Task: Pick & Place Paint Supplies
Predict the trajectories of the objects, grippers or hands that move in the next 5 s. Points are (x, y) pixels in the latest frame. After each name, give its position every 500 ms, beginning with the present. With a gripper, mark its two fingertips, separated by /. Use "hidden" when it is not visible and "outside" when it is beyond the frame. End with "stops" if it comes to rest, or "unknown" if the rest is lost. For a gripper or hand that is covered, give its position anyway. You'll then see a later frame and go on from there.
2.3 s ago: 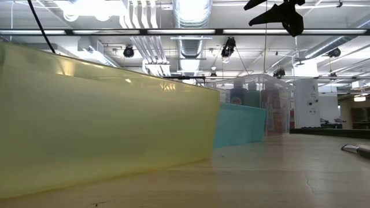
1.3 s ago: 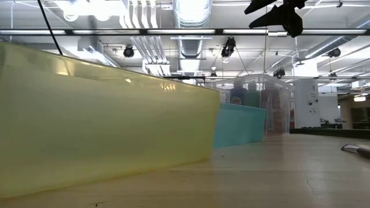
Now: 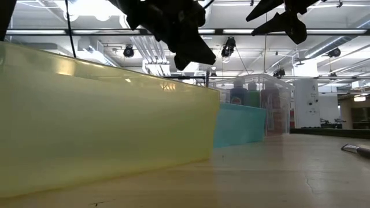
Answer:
thick black paintbrush with silver ferrule: (362, 151) (362, 151) (362, 151) (362, 151) (362, 151) (341, 150) (288, 148) (235, 146) (224, 145) stops
thin black paintbrush: hidden hidden hidden hidden hidden hidden hidden (324, 143) (280, 105) (235, 72) (231, 93)
robot's left gripper: (214, 53)/(214, 49) (198, 36)/(199, 28) (169, 12)/(169, 5) (160, 24)/(159, 16) (158, 19)/(157, 9) (158, 18)/(158, 8) (159, 16)/(159, 5) (159, 16)/(159, 5) (158, 18)/(158, 8) stops
robot's right gripper: (247, 22)/(252, 33) (247, 19)/(251, 31) (284, 47)/(283, 55) (348, 85)/(342, 90) outside/(368, 121) outside outside outside (367, 91)/(367, 91) (268, 74)/(268, 74) (239, 91)/(239, 91)

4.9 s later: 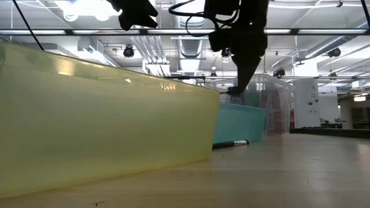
robot's right gripper: (241, 91)/(241, 91) (232, 85)/(232, 87) (225, 88)/(225, 88) (226, 102)/(226, 102) (231, 93)/(231, 93) (208, 73)/(208, 73) (196, 107)/(196, 107) (208, 116)/(208, 116) (211, 116)/(211, 116) (213, 93)/(213, 93) (233, 100)/(233, 100)

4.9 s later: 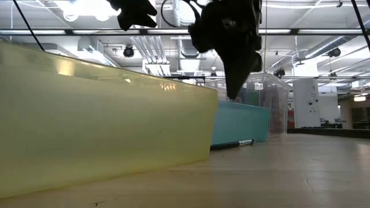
robot's right gripper: (231, 95)/(231, 96) (236, 101)/(236, 101) (242, 103)/(242, 103) (246, 116)/(246, 116) (240, 116)/(240, 116) (245, 108)/(245, 108) (241, 82)/(241, 82) (268, 77)/(268, 78) (274, 86)/(274, 87) (285, 95)/(276, 102) (273, 111)/(271, 112)

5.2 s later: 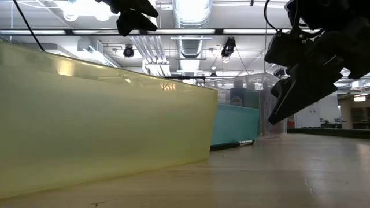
robot's left gripper: (156, 22)/(157, 9) (156, 23)/(157, 9) (157, 21)/(158, 10) (159, 17)/(161, 6) (159, 19)/(161, 2) (159, 16)/(161, 4) (160, 15)/(161, 2) (160, 14)/(161, 1) stops
robot's right gripper: (276, 118)/(270, 121) (269, 116)/(263, 117) (271, 122)/(266, 122) (269, 119)/(263, 119) (271, 121)/(264, 120) (269, 120)/(264, 120) (272, 119)/(262, 121) (268, 120)/(263, 120) (260, 138)/(256, 137) (255, 138)/(252, 136) (254, 140)/(250, 137)

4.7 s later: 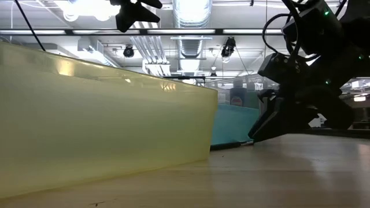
thick black paintbrush with silver ferrule: (228, 146) (230, 145) (237, 141) (244, 140) (284, 142) (284, 128) (254, 76) (214, 72) (194, 80) (182, 79) hidden
robot's right gripper: (252, 139)/(249, 137) (259, 144)/(254, 141) (277, 151)/(269, 150) (291, 163)/(289, 162) (325, 163)/(325, 163) (320, 126)/(320, 126) (293, 82)/(293, 82) (245, 75)/(245, 75) (227, 85)/(227, 85) (214, 82)/(214, 82) (216, 77)/(215, 78)

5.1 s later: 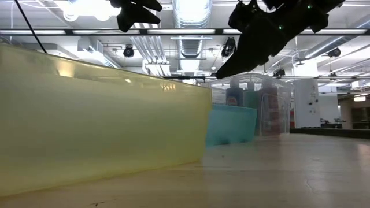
robot's left gripper: (160, 15)/(161, 2) (168, 35)/(171, 30) (195, 71)/(195, 71) (210, 81)/(210, 81) (207, 83)/(207, 83) (176, 89)/(176, 89) (138, 103)/(138, 103) (146, 102)/(146, 102) (157, 95)/(157, 95) (153, 104)/(153, 104) (162, 109)/(162, 109)
robot's right gripper: (217, 75)/(216, 77) (239, 43)/(239, 44) (257, 41)/(257, 41) (271, 52)/(271, 52) (288, 52)/(288, 52) (306, 57)/(306, 57) (303, 54)/(303, 54) (301, 54)/(301, 54) (299, 53)/(299, 53) stops

